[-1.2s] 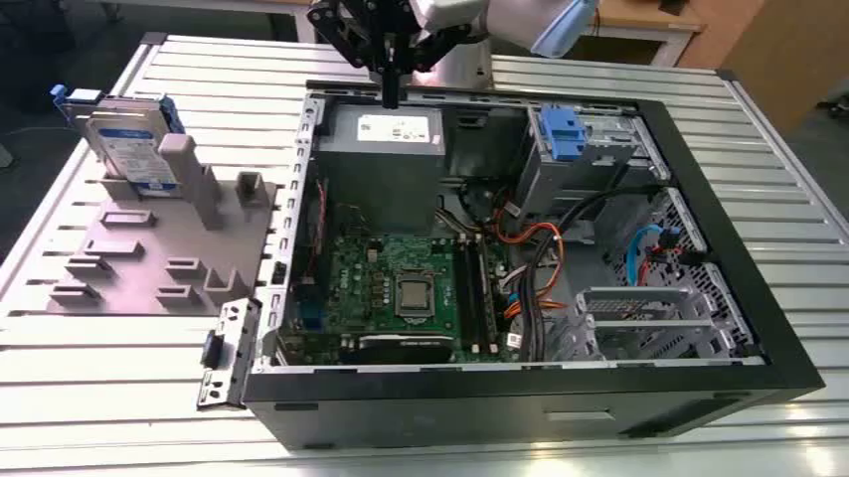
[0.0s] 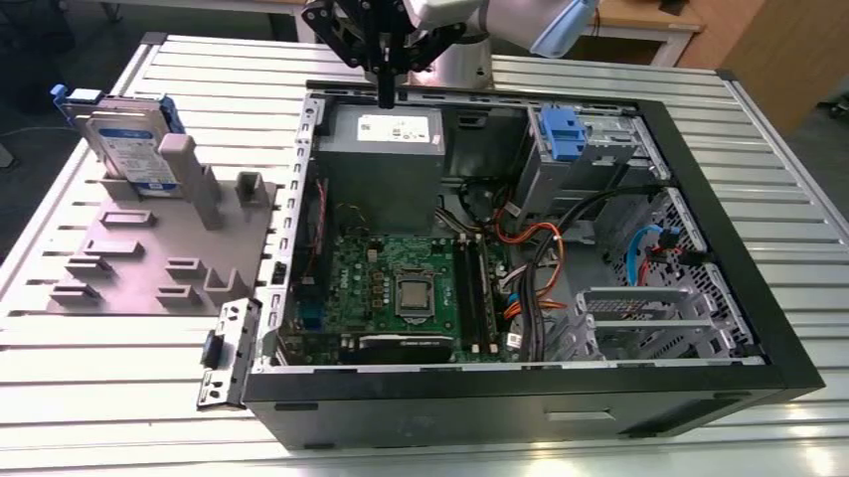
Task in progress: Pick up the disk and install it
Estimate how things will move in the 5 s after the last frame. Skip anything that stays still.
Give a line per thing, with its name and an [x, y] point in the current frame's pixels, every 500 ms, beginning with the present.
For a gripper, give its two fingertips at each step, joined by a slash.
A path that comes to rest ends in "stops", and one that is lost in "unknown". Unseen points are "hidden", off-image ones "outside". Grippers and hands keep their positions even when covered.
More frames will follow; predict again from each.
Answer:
gripper: [389, 104]/[388, 104] [388, 104]/[387, 104] [386, 104]/[385, 104] [384, 104]/[384, 104] [383, 103]/[382, 103] [383, 103]/[382, 103] [382, 103]/[382, 103] [375, 103]/[374, 103] stops

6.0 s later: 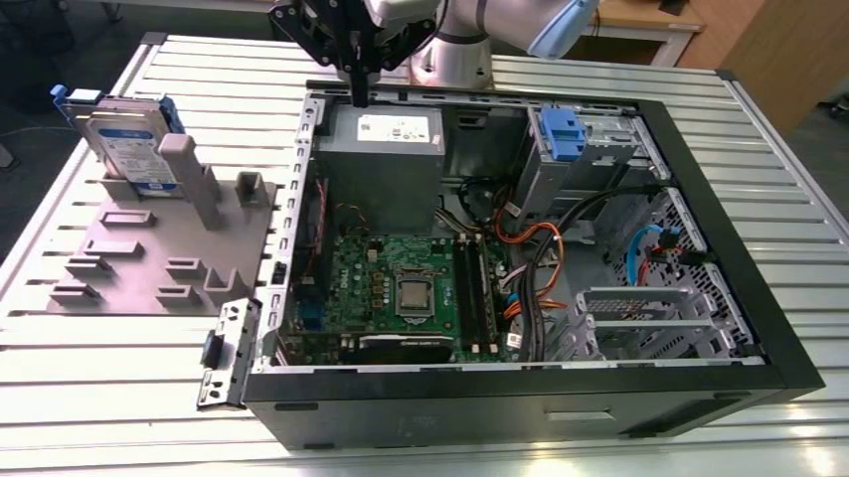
gripper: [364, 102]/[363, 102] [359, 102]/[358, 102] [357, 102]/[357, 102] [356, 102]/[356, 102] [356, 102]/[355, 102] [355, 102]/[355, 102] [350, 102]/[349, 102] [343, 101]/[342, 101] stops

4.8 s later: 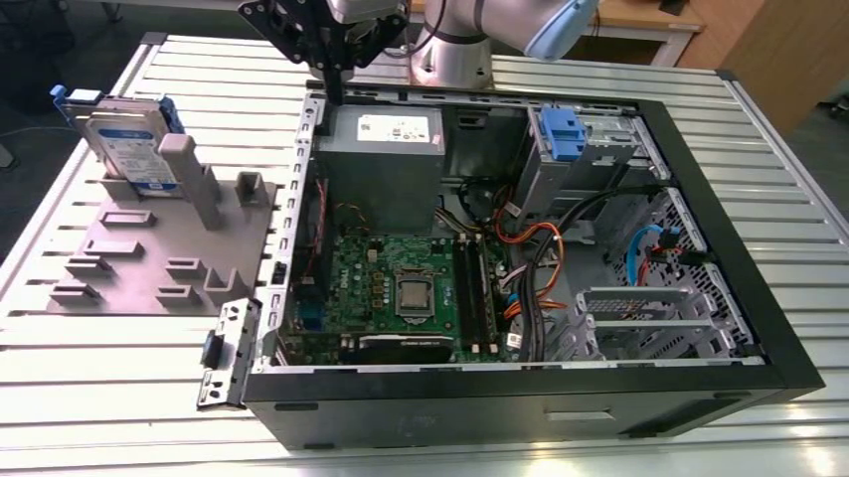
gripper: [339, 100]/[338, 100] [337, 100]/[336, 100] [336, 100]/[336, 100] [335, 100]/[335, 100] [334, 100]/[334, 100] [334, 100]/[333, 100] [333, 100]/[332, 100] [323, 97]/[322, 97] [310, 93]/[309, 93] [298, 90]/[297, 90] [288, 87]/[288, 86]

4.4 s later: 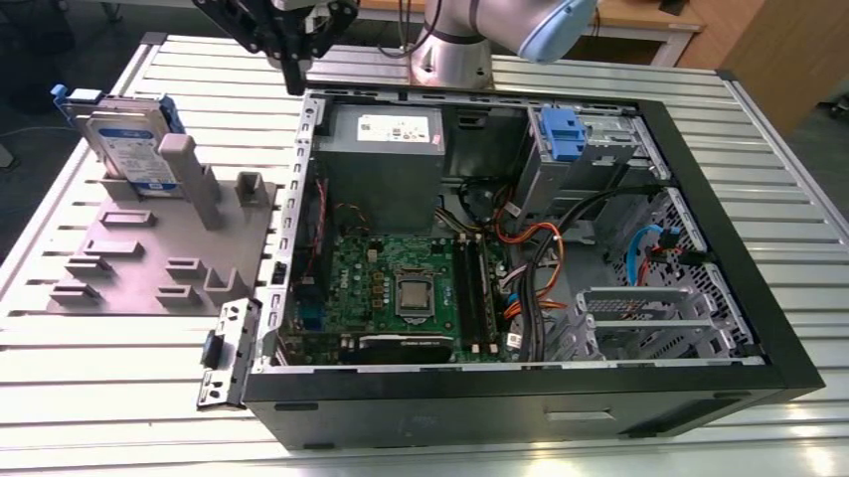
gripper: [300, 90]/[300, 90] [289, 88]/[289, 88] [286, 81]/[285, 81] [269, 76]/[268, 76] [251, 74]/[250, 74] [238, 73]/[238, 73] [225, 73]/[224, 73] [205, 73]/[205, 73] [193, 73]/[193, 73] stops

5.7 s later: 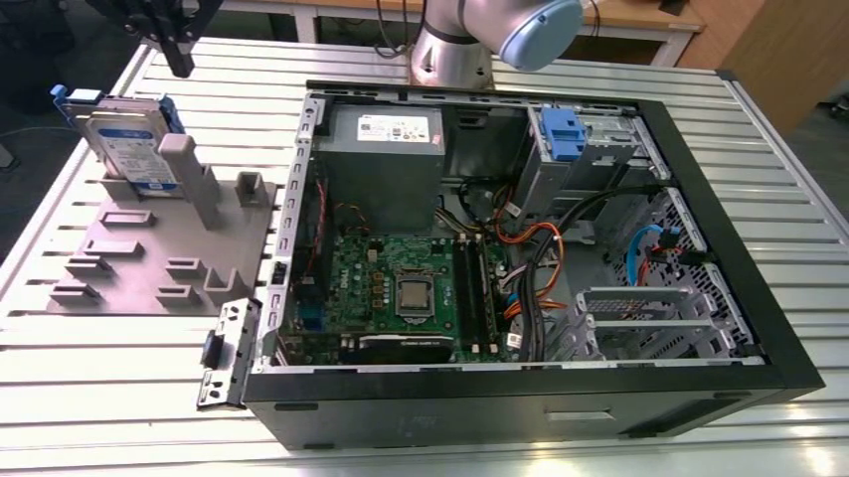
gripper: [188, 73]/[188, 73] [170, 71]/[169, 71] [148, 69]/[147, 69] [126, 67]/[125, 67] [104, 67]/[103, 67] [82, 66]/[82, 66] [66, 66]/[66, 66] stops

